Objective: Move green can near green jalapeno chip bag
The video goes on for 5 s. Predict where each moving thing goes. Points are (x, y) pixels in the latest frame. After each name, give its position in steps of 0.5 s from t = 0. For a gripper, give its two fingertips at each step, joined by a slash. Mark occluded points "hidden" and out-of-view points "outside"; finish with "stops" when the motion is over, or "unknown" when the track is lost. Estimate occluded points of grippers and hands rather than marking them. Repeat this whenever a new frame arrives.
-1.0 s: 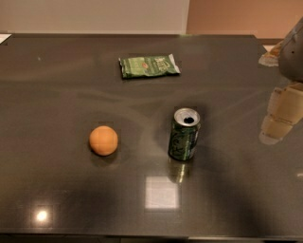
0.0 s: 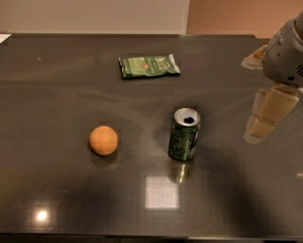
green soda can: (184, 134) (184, 134) (184, 134) (184, 134) (184, 133) (184, 131) (179, 122) (173, 107) (171, 93) (173, 80) (173, 74)
robot gripper: (251, 139)/(244, 64) (231, 148)/(223, 78) (214, 159)/(203, 92) (201, 164)/(190, 95) (192, 156)/(184, 100) (185, 142)/(182, 105) (178, 128)/(177, 99) (171, 112)/(173, 85) (167, 96)/(171, 72) (169, 84)/(173, 61) (169, 76)/(173, 55)

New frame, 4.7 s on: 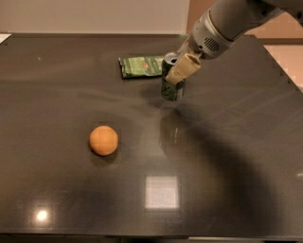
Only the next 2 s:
green soda can: (173, 77) (173, 72) (172, 70) stops
robot gripper: (169, 80)/(173, 57) (168, 74)/(173, 53) (168, 71)/(172, 52) stops

